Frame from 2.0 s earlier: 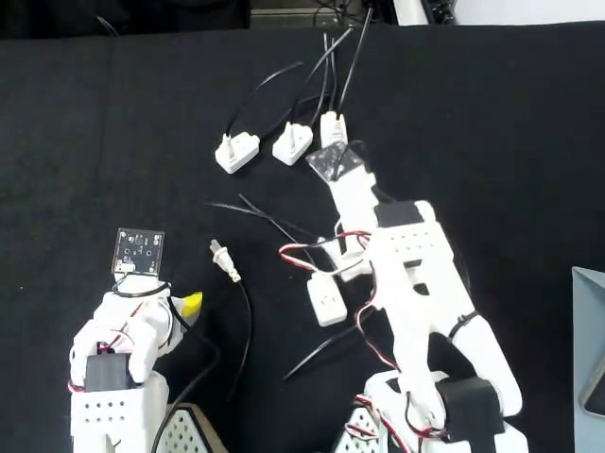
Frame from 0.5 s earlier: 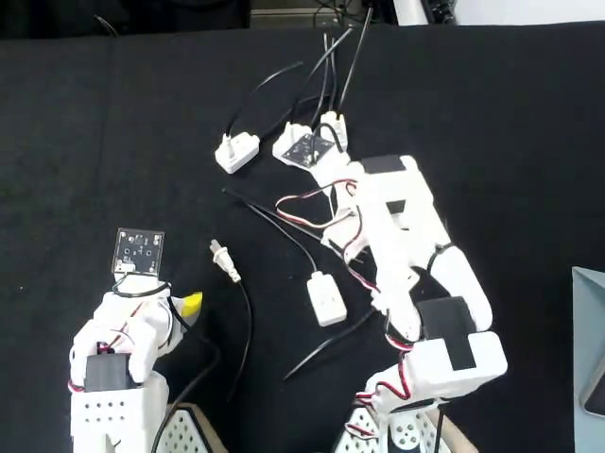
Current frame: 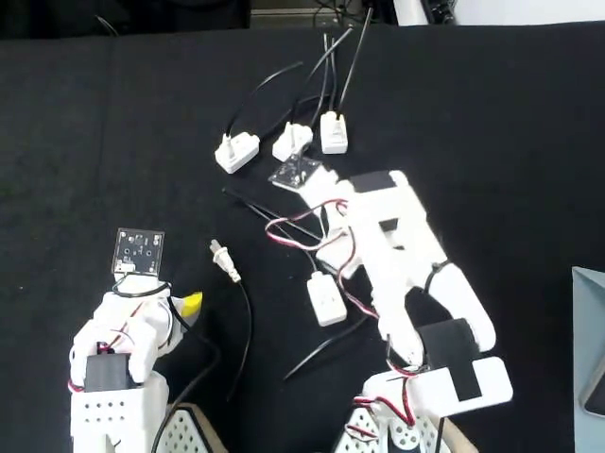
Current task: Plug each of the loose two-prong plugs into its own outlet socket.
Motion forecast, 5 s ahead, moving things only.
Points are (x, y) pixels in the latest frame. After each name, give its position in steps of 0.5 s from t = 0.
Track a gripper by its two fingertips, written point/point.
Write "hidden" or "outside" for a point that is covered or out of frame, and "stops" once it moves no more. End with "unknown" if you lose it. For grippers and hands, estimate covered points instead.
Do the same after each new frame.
white two-prong plug with black cord: (354, 263) (352, 264) (352, 264) (352, 264) (351, 265) (351, 265) (349, 266) (342, 268) (338, 269) (334, 271) (332, 273)
white outlet socket with black cord: (326, 298) (326, 298) (326, 298) (326, 298) (326, 298) (326, 298) (326, 298) (324, 300) (321, 304) stops
right gripper: (340, 271)/(364, 252) (340, 273)/(363, 254) (340, 274)/(363, 255) (340, 274)/(363, 254) (340, 274)/(362, 255) (339, 275)/(362, 256) (337, 275)/(360, 256) (330, 279)/(354, 259) (328, 280)/(351, 260) (327, 281)/(348, 261) (327, 284)/(347, 264)

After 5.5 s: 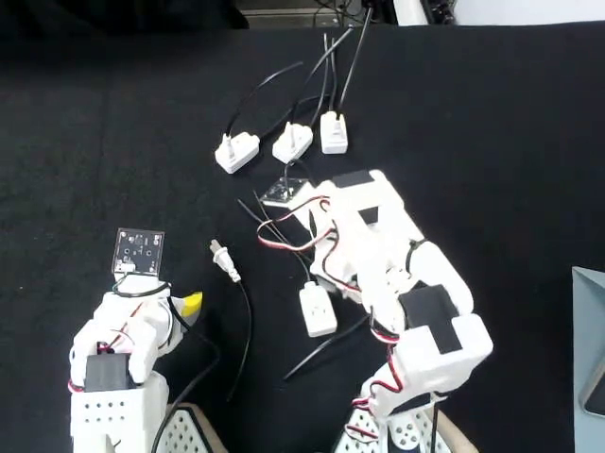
white two-prong plug with black cord: (329, 275) (328, 274) (327, 272) (326, 270) (325, 266) (323, 248) (308, 243) (281, 238) (278, 242) (270, 258) (267, 265)
left gripper: (201, 293)/(193, 292) (201, 293)/(193, 292) (201, 293)/(193, 292) (201, 293)/(193, 292) (201, 293)/(193, 292) (201, 293)/(193, 292) (203, 293)/(189, 290) (206, 283)/(171, 276) (202, 255)/(154, 246) (216, 243)/(161, 231) (224, 239)/(164, 226)
right gripper: (326, 286)/(345, 266) (325, 284)/(342, 267) (324, 281)/(337, 267) (323, 279)/(335, 266) (323, 274)/(334, 262) (320, 257)/(331, 246) (303, 251)/(316, 242) (276, 248)/(290, 238) (271, 251)/(286, 241) (264, 264)/(279, 254) (260, 270)/(275, 260)

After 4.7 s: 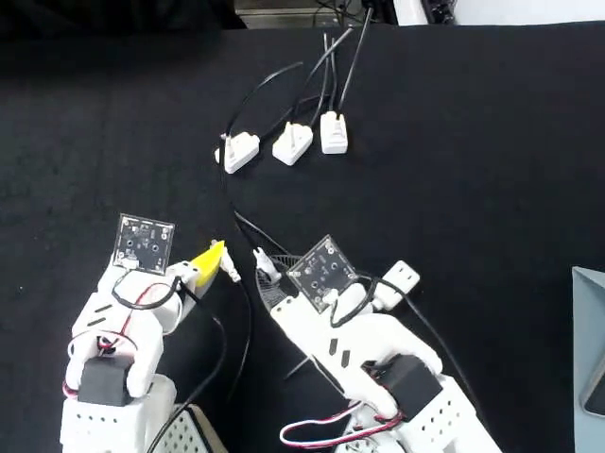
white two-prong plug with black cord: (267, 265) (261, 272) (254, 284) (274, 271) (320, 230) (360, 197) (378, 192) (396, 187) (410, 183) stops
white outlet socket with black cord: (319, 309) (319, 309) (319, 309) (319, 309) (319, 309) (319, 309) (319, 308) (320, 307) (318, 305) (306, 295) (289, 282)
left gripper: (224, 241)/(166, 226) (226, 236)/(166, 224) (244, 241)/(184, 224) (260, 250)/(208, 228) (244, 240)/(211, 227) (239, 237)/(219, 231) (277, 261)/(247, 251) (315, 285)/(275, 271) (342, 305)/(297, 287) (327, 303)/(291, 281) (304, 286)/(277, 266)
right gripper: (260, 270)/(275, 260) (255, 277)/(270, 266) (247, 290)/(262, 278) (266, 277)/(280, 266) (311, 235)/(327, 228) (350, 201)/(368, 196) (368, 196)/(386, 192) (386, 190)/(403, 188) (400, 186)/(418, 184) stops

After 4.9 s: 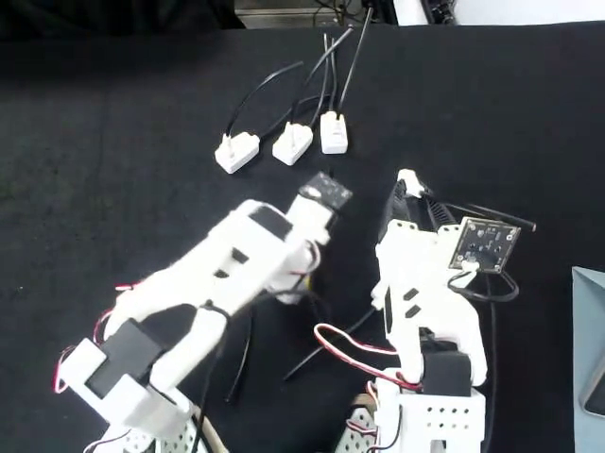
white outlet socket with black cord: (293, 282) (270, 279) (268, 280) (274, 280) (286, 280) (286, 280) (286, 281) (284, 283) (282, 284) (277, 277) (266, 264)
left gripper: (308, 286)/(281, 266) (288, 286)/(260, 264) (289, 295)/(259, 269) (295, 297)/(264, 269) (306, 295)/(274, 266) (309, 293)/(274, 266) (307, 291)/(273, 267) (304, 297)/(271, 270) (300, 302)/(268, 271) (295, 289)/(265, 263) (287, 275)/(257, 250)

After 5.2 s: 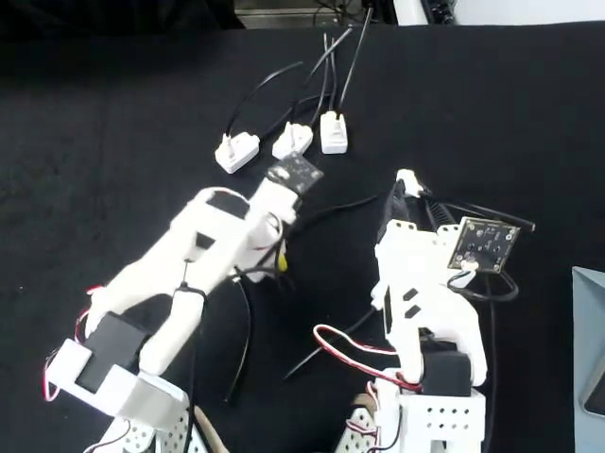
white two-prong plug with black cord: (410, 183) (384, 190) (318, 215) (260, 239) (248, 246) (248, 249) (248, 254) (248, 260) (251, 254) (250, 259) (251, 267)
left gripper: (284, 269)/(253, 244) (275, 234)/(243, 217) (214, 223)/(171, 214) (167, 241)/(125, 239) (158, 240)/(116, 241) stops
right gripper: (400, 186)/(418, 184) (373, 193)/(391, 189) (309, 219)/(326, 212) (252, 244)/(267, 235) (241, 253)/(255, 242) (242, 255)/(256, 245) (242, 261)/(256, 250) (241, 267)/(255, 257) (245, 261)/(259, 250) (243, 266)/(257, 255) (244, 274)/(258, 263)

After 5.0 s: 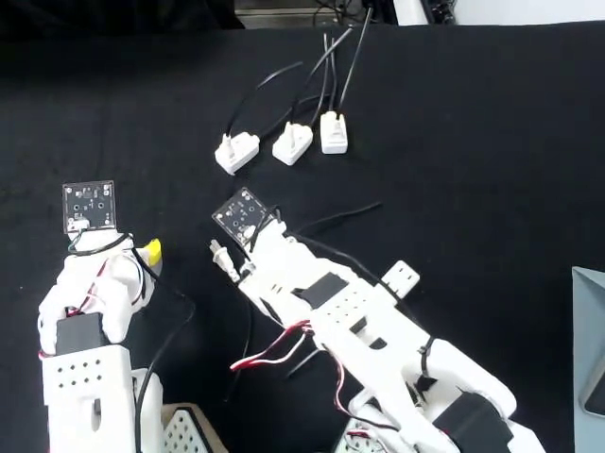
white two-prong plug with black cord: (251, 267) (248, 265) (263, 192) (273, 167) stops
white outlet socket with black cord: (261, 264) (261, 265) (272, 201) (287, 181) stops
white two-prong plug with black cord: (225, 261) (225, 261) (225, 261) (225, 261) (239, 257) (257, 251) (312, 262) (333, 271) (334, 276) (332, 280) (332, 281)
right gripper: (244, 274)/(258, 263) (242, 271)/(256, 260) (256, 200)/(271, 189) (261, 190)/(284, 176) (259, 210)/(284, 196) (255, 232)/(282, 219) (300, 252)/(326, 242) (328, 271)/(349, 255) (331, 282)/(343, 261) (330, 289)/(336, 265) (329, 292)/(334, 268)

